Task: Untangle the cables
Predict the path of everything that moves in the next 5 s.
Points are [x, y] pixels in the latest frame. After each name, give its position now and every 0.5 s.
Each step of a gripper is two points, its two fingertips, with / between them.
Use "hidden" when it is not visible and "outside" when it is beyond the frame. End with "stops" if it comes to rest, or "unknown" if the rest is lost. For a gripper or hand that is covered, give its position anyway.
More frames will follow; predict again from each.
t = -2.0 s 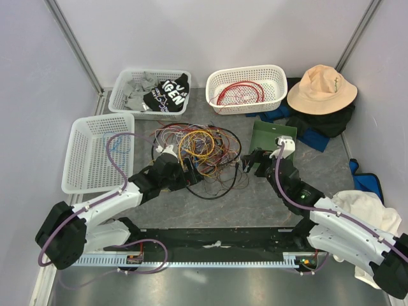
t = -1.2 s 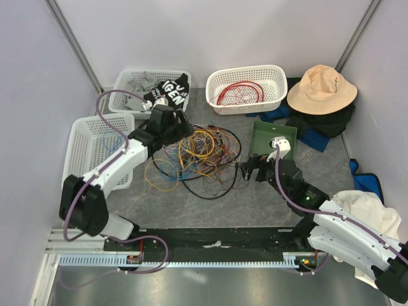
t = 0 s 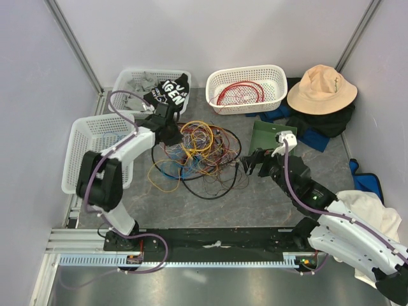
thick yellow ethernet cable: [197, 138] [203, 130] [208, 123] [213, 118] [215, 110] [222, 105] [225, 101] [221, 102] [223, 104] [240, 96] [258, 115]
thin yellow wire: [207, 152] [208, 150] [209, 148] [210, 147] [210, 148] [217, 146] [220, 146] [220, 148] [217, 148] [194, 145] [194, 147]
thin yellow wire: [180, 170] [192, 175] [204, 181] [212, 185] stops
robot's left gripper: [181, 141]/[181, 141] [185, 112]/[185, 112] [190, 116]/[190, 116] [190, 120]/[190, 120] [173, 129]/[193, 127] [159, 137]/[179, 133] [184, 142]/[199, 149] [198, 135]/[212, 143] [211, 133]/[211, 133] [157, 142]/[157, 142] [166, 153]/[166, 153]
robot's right gripper: [241, 157]/[261, 154] [248, 139]/[269, 137] [235, 127]/[256, 125] [228, 115]/[241, 114] [238, 103]/[238, 103] [250, 105]/[250, 105] [251, 95]/[251, 95] [248, 95]/[248, 95] [251, 97]/[251, 97] [270, 90]/[270, 90] [285, 114]/[285, 114]

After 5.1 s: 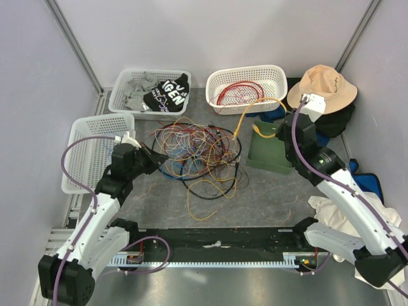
thick yellow ethernet cable: [260, 117] [270, 127] [275, 136] [280, 138] [276, 153] stops
thin yellow wire: [194, 147] [194, 150] [194, 150] [194, 151] [194, 151] [204, 143] [222, 136] [222, 136] [214, 104] [218, 90] [223, 88]
robot's left gripper: [167, 157]/[167, 157] [167, 160]/[167, 160] [167, 162]/[167, 162] [168, 163]/[168, 163] [168, 163]/[168, 163] [180, 152]/[180, 152] [202, 140]/[202, 140] [202, 141]/[202, 141] [188, 86]/[188, 86] [192, 63]/[192, 63] [197, 67]/[197, 67]
robot's right gripper: [286, 121]/[286, 121] [294, 135]/[294, 135] [295, 148]/[295, 148] [302, 146]/[302, 146] [286, 148]/[300, 158] [254, 138]/[270, 140] [226, 149]/[238, 144] [224, 148]/[235, 143] [239, 146]/[254, 145] [229, 144]/[239, 137] [196, 152]/[206, 142]

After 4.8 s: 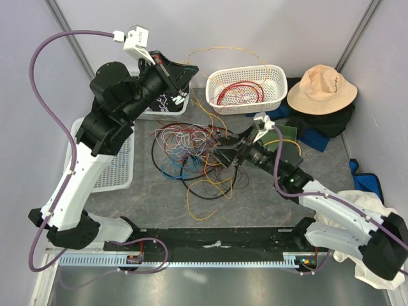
thin yellow wire: [223, 88] [222, 88] [219, 91] [231, 77] [293, 95] hidden hidden hidden [286, 121] [281, 133] [277, 138]
robot's left gripper: [198, 67]/[198, 67] [195, 65]/[195, 65] [192, 70]/[192, 70] [171, 71]/[171, 71] [168, 119]/[168, 119] [171, 150]/[171, 150] [171, 157]/[171, 157] [171, 160]/[171, 160] stops
robot's right gripper: [209, 149]/[218, 139] [188, 154]/[199, 145] [192, 131]/[196, 129] [252, 95]/[252, 95] [309, 66]/[309, 66] [289, 88]/[289, 88] [291, 95]/[291, 95] [290, 102]/[290, 102] [295, 79]/[295, 79] [283, 100]/[283, 100] [273, 134]/[273, 134]

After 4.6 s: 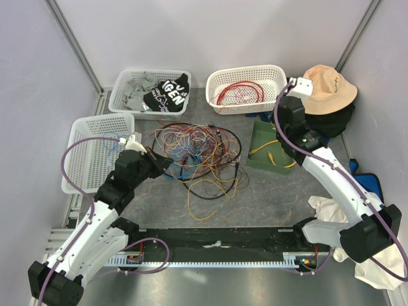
thin yellow wire: [280, 135] [277, 138] [274, 141] [261, 135] [264, 134] [274, 137] stops
thin yellow wire: [212, 182] [212, 182] [212, 182] [212, 182] [212, 182] [212, 182] [212, 182] [212, 182] [212, 182] [212, 181] [213, 168]
robot's left gripper: [172, 160]/[172, 160] [173, 160]/[173, 160] [174, 159]/[174, 159] [203, 126]/[203, 126] [260, 102]/[260, 102] [260, 128]/[260, 128] [243, 132]/[263, 137] [201, 134]/[223, 138] [179, 178]/[197, 180] [183, 189]/[192, 190] [187, 164]/[187, 164]
robot's right gripper: [281, 106]/[281, 106] [272, 137]/[272, 137] [261, 130]/[277, 133] [271, 122]/[288, 126] [290, 136]/[306, 138] [301, 137]/[318, 138] [300, 137]/[318, 139] [282, 147]/[299, 148] [271, 150]/[287, 151] [267, 152]/[283, 153] [267, 152]/[282, 153]

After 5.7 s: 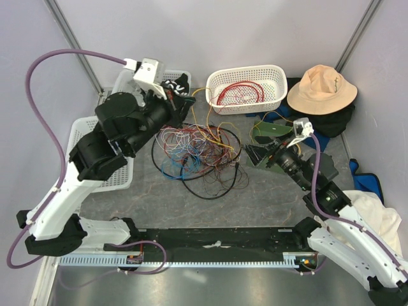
thin yellow wire: [214, 125] [209, 117] [203, 108] [203, 111] [215, 111] [239, 114] [263, 117] [272, 125] [273, 133] [271, 139] [269, 144]
robot's left gripper: [194, 97]/[194, 97] [190, 87]/[190, 87] [177, 59]/[177, 59] [181, 67]/[181, 67] [185, 84]/[185, 84] [188, 145]/[191, 146] [182, 157]/[198, 156] [176, 174]/[188, 172] [178, 179]/[190, 176] [179, 183]/[190, 180] [181, 184]/[191, 181]
robot's right gripper: [242, 143]/[255, 137] [224, 150]/[236, 140] [220, 144]/[236, 137] [216, 130]/[228, 125] [227, 115]/[227, 115] [260, 82]/[260, 82] [281, 68]/[281, 68] [305, 53]/[305, 53] [306, 66]/[306, 66] [297, 102]/[297, 102] [288, 138]/[288, 138]

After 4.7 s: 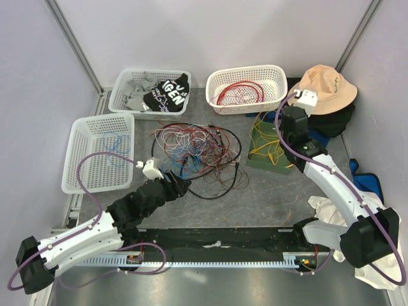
thick black cable: [197, 161] [197, 161] [197, 161] [197, 161] [197, 161] [197, 161] [197, 161] [191, 170] stops
coiled blue cable: [181, 164] [181, 164] [181, 164] [181, 164] [181, 164] [181, 164] [181, 164] [173, 175] stops
thin white wire: [185, 143] [185, 143] [185, 143] [185, 143] [185, 143] [185, 143] [185, 143] [182, 155] stops
long red cable: [197, 149] [197, 149] [197, 149] [197, 149] [197, 149] [197, 149] [197, 149] [191, 159] stops
thin brown wire: [225, 175] [225, 175] [225, 175] [225, 175] [225, 175] [225, 175] [225, 175] [221, 183] stops
robot's left gripper: [179, 184]/[190, 181] [181, 185]/[192, 183] [181, 187]/[191, 184] [178, 178]/[195, 174] [193, 153]/[209, 149] [203, 135]/[220, 131] [212, 133]/[214, 133] [198, 141]/[198, 141] [193, 124]/[193, 124] [175, 148]/[194, 144] [198, 147]/[217, 143]
robot's right gripper: [293, 117]/[293, 117] [284, 144]/[284, 144] [278, 139]/[289, 143] [251, 135]/[267, 136] [237, 162]/[250, 157] [240, 163]/[253, 158] [240, 163]/[254, 158] [240, 163]/[253, 158] [230, 161]/[244, 157] [222, 156]/[236, 152] [233, 155]/[247, 152]

